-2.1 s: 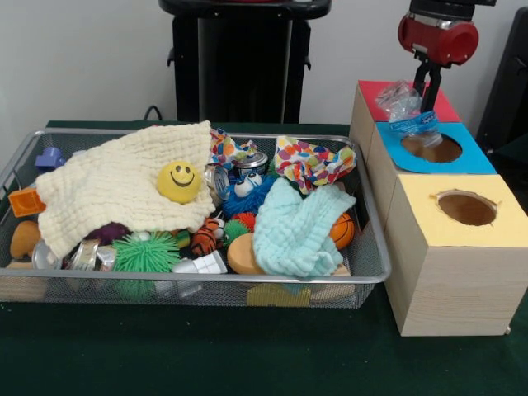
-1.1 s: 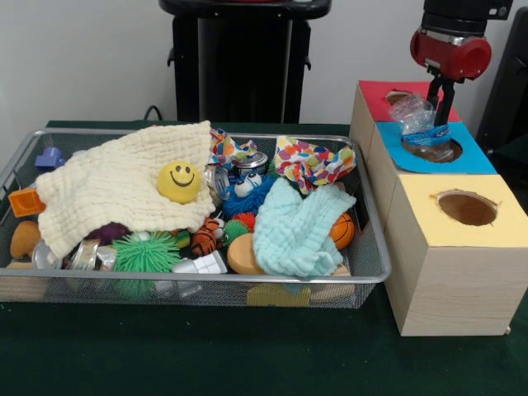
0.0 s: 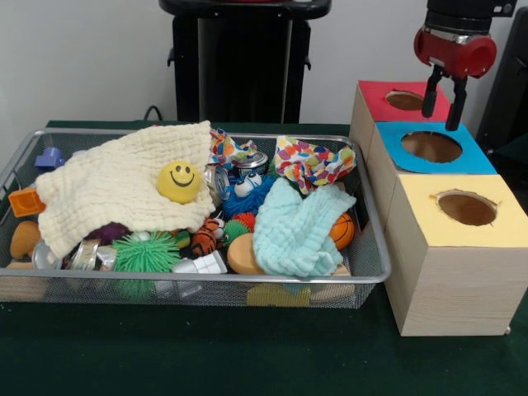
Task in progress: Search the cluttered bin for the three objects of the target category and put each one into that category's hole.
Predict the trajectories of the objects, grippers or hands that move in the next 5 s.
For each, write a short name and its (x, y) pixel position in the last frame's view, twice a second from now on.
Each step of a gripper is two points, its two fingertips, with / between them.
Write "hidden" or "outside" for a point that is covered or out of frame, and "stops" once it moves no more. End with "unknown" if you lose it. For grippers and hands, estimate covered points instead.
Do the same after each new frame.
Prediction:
gripper: (442, 124)/(423, 114) (391, 105)/(371, 93) (297, 94)/(281, 82) (215, 107)/(204, 94) (203, 133)/(189, 119) (199, 142)/(184, 129) (184, 148)/(168, 134) (162, 155)/(145, 141) (142, 169)/(124, 156) (136, 188)/(116, 174) (130, 201)/(109, 187)

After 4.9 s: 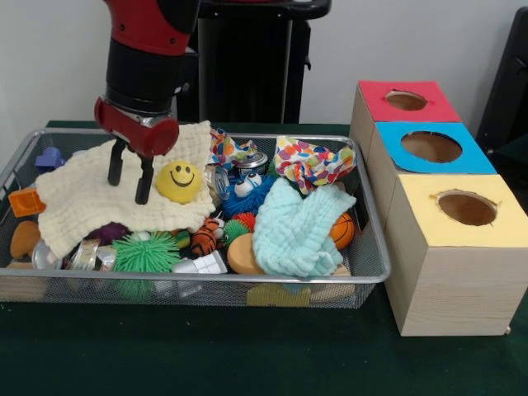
cream cloth: (125, 185) (125, 185) (125, 186) (126, 186) (129, 186) (147, 191) (180, 196) (226, 197) (246, 189) (256, 194) (258, 202)
yellow smiley ball: (179, 182) (179, 182) (179, 182) (180, 182) (182, 183) (198, 184) (231, 185) (264, 180) (274, 176) stops
purple spiky ball: (107, 226) (107, 226) (105, 228) (105, 228) (110, 227) (137, 229) (190, 224) (264, 227) (290, 218) (303, 242) (308, 257)
light blue cloth: (299, 229) (299, 229) (299, 229) (299, 229) (299, 229) (299, 229) (302, 229) (317, 230) (337, 231) stops
long orange toy brick: (56, 196) (56, 197) (55, 197) (56, 197) (59, 202) (72, 222) (80, 238) stops
crushed silver can: (92, 258) (92, 258) (92, 259) (92, 259) (94, 260) (100, 265) (108, 264) stops
gripper: (132, 198)/(111, 184) (123, 210)/(101, 195) (126, 225)/(103, 210) (116, 216)/(116, 216) (120, 211)/(120, 211) (153, 211)/(153, 211) (204, 201)/(204, 201) (262, 191)/(262, 191) (296, 182)/(296, 182) (306, 185)/(285, 174) (297, 170)/(273, 157)

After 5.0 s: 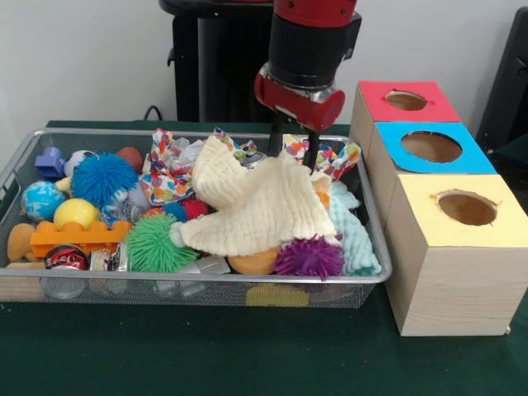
gripper: (296, 169)/(272, 156) (242, 126)/(218, 111) (148, 112)/(130, 97) (142, 143)/(124, 128) (168, 172)/(151, 157) (167, 182)/(149, 168) (157, 183)/(139, 169) (144, 199)/(126, 185) (128, 217)/(109, 202) (104, 217)/(85, 201) (91, 221)/(71, 204)

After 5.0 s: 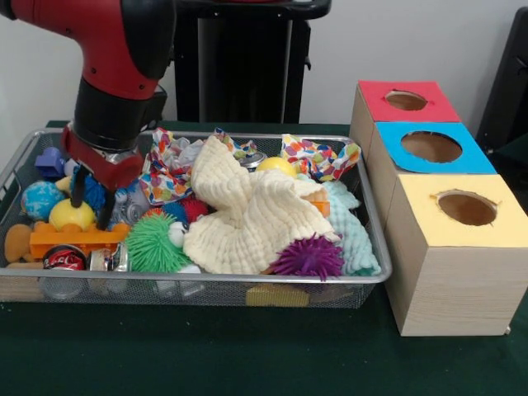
crushed clear plastic bottle with blue label: (120, 212) (120, 214) (116, 219) stops
gripper: (92, 225)/(72, 208) (98, 228)/(79, 213) (122, 199)/(101, 186) (128, 205)/(107, 193) (138, 232)/(115, 222) (160, 239)/(134, 228) (144, 240)/(115, 227) (137, 232)/(106, 219) (118, 197)/(86, 181) (107, 195)/(77, 178) (119, 201)/(92, 187)

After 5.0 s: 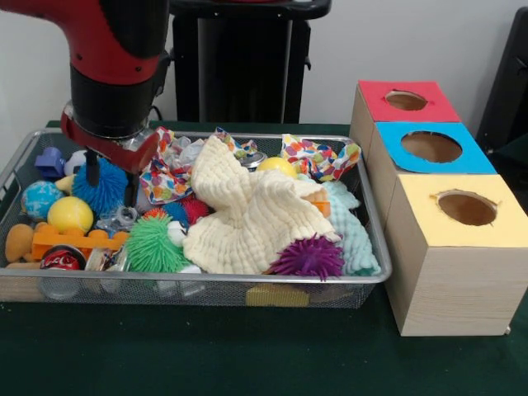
gripper: (119, 201)/(91, 187) (136, 205)/(110, 192) (119, 209)/(92, 196) (108, 200)/(82, 186) (97, 193)/(72, 178) (105, 203)/(81, 188) (107, 204)/(84, 189) (107, 206)/(85, 192) (116, 208)/(95, 194) (138, 220)/(117, 208) (164, 225)/(140, 214)

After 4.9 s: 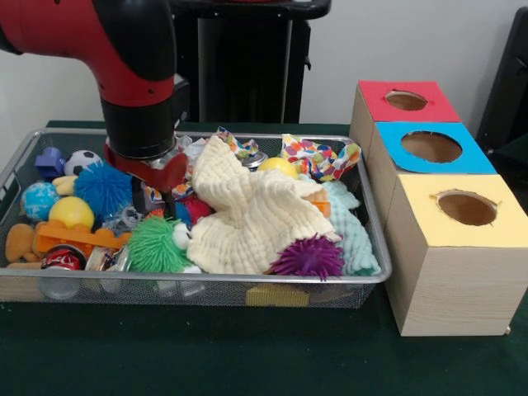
blue spiky ball: (105, 189) (105, 189) (105, 189) (105, 189) (105, 189) (105, 189) (104, 191) (102, 193) (96, 198) (97, 203) (99, 204)
crushed clear plastic bottle with blue label: (122, 222) (122, 222) (122, 222) (122, 222) (122, 222) (119, 219) (116, 219) (111, 222) (101, 226) hidden hidden
yellow ball: (71, 216) (71, 216) (71, 216) (71, 216) (71, 216) (71, 216) (68, 217) (63, 213) (53, 208) (48, 205) (49, 205)
long orange toy brick: (82, 239) (82, 239) (82, 239) (82, 239) (82, 239) (82, 241) (81, 243) (76, 243) (66, 239) (69, 235) (80, 235)
crushed silver can: (107, 265) (107, 265) (107, 265) (107, 265) (107, 265) (107, 265) (107, 265) (105, 264) (106, 258) (115, 252) (124, 249)
gripper: (159, 224)/(136, 213) (165, 228)/(139, 217) (154, 213)/(126, 200) (130, 190)/(101, 175) (125, 204)/(100, 190) (132, 213)/(109, 200) (129, 217)/(105, 204) (126, 219)/(101, 205) (108, 226)/(83, 212) (89, 237)/(72, 226) (76, 228)/(76, 228)

